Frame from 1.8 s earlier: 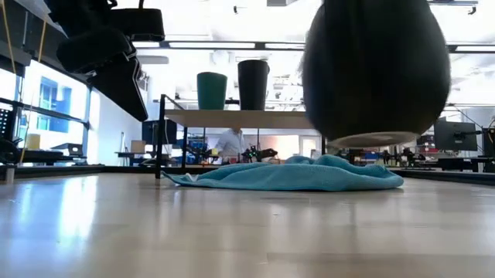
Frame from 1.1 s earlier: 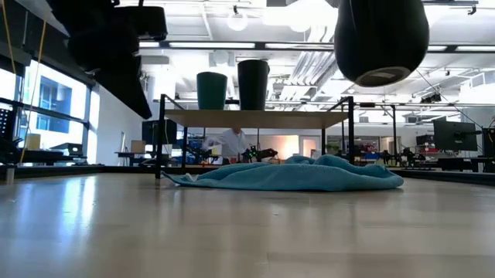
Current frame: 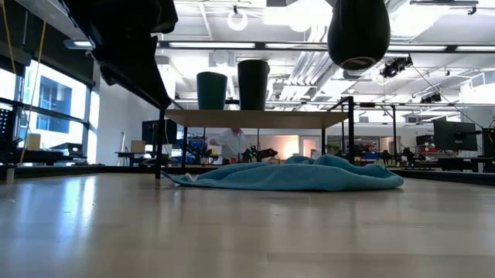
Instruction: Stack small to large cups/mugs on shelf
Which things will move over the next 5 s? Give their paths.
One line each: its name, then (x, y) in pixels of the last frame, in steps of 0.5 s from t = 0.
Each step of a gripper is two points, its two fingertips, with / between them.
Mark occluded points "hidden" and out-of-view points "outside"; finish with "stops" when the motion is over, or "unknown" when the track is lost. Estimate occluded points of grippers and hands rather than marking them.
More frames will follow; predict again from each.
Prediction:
large rounded black mug: (359, 32) (350, 36) (342, 39) (334, 48) (327, 56) (319, 63) (307, 63) (303, 67) (303, 78) (303, 85) (303, 89)
robot's left gripper: (176, 97)/(180, 94) (177, 97)/(180, 94) (185, 91)/(189, 87) (185, 91)/(189, 86) (187, 89)/(192, 84) stops
robot's right gripper: (344, 36)/(344, 36) (340, 37)/(340, 37) (330, 42)/(330, 42) (325, 53)/(325, 53) (314, 54)/(314, 54) (305, 55)/(305, 55) (292, 50)/(292, 50) (294, 63)/(294, 63) (293, 72)/(293, 72) (292, 76)/(292, 76) (289, 84)/(289, 84)

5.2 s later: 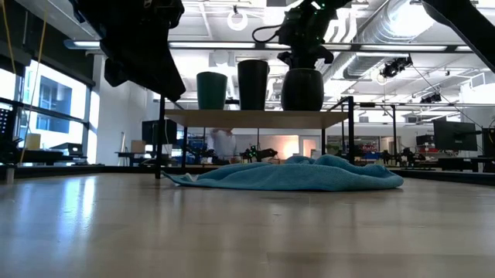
robot's right gripper: (290, 85)/(290, 85) (289, 84)/(289, 84) (289, 84)/(289, 84) (290, 85)/(290, 85) (287, 89)/(287, 89) (288, 90)/(288, 90) (287, 90)/(287, 90) (286, 90)/(286, 90) (283, 91)/(281, 91) stops

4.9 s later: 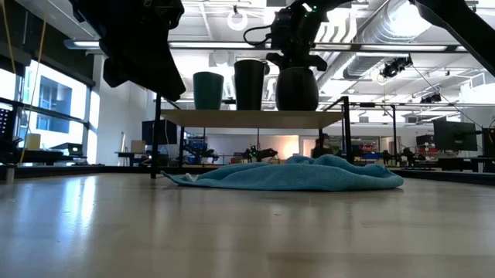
robot's left gripper: (189, 87)/(194, 81) (189, 87)/(194, 81) (189, 87)/(193, 81) (189, 87)/(194, 81) (189, 87)/(194, 81) (189, 87)/(194, 81) (189, 86)/(194, 80) (200, 76)/(204, 69) (220, 55)/(224, 48) (224, 24)/(227, 17) (229, 9)/(233, 0)
robot's right gripper: (284, 92)/(282, 91) (283, 90)/(282, 90) (284, 92)/(282, 91) (284, 91)/(282, 91) (286, 81)/(284, 80) (286, 72)/(284, 71) (289, 43)/(287, 43) outside outside outside outside

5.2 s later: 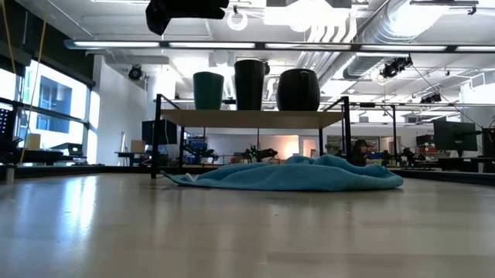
robot's left gripper: (232, 3)/outside outside outside outside stops
robot's right gripper: outside outside outside outside (386, 2)/(386, 2) (376, 36)/(376, 36) (372, 63)/(372, 63) (374, 73)/(374, 73) (374, 75)/(374, 75) (373, 91)/(373, 91) (369, 75)/(369, 75)

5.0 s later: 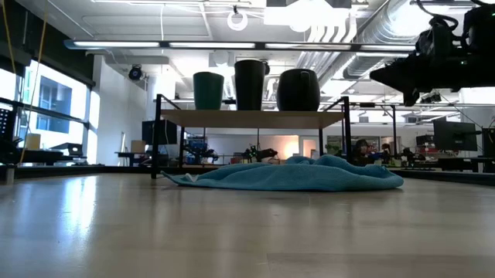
robot's right gripper: (369, 75)/(369, 75) (369, 70)/(369, 70) (375, 64)/(375, 64) (385, 50)/(385, 50) (399, 38)/(399, 38) (395, 38)/(395, 38) (394, 39)/(394, 39) (394, 39)/(394, 39) (393, 39)/(393, 39) (393, 38)/(393, 38) (390, 40)/(390, 40)

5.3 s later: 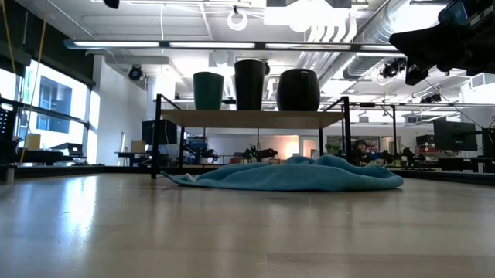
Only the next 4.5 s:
robot's left gripper: outside outside (144, 1)/outside (139, 10)/(141, 3) (141, 9)/(142, 1) (131, 3)/outside (133, 5)/outside (135, 15)/(134, 7) (130, 4)/outside (129, 9)/outside

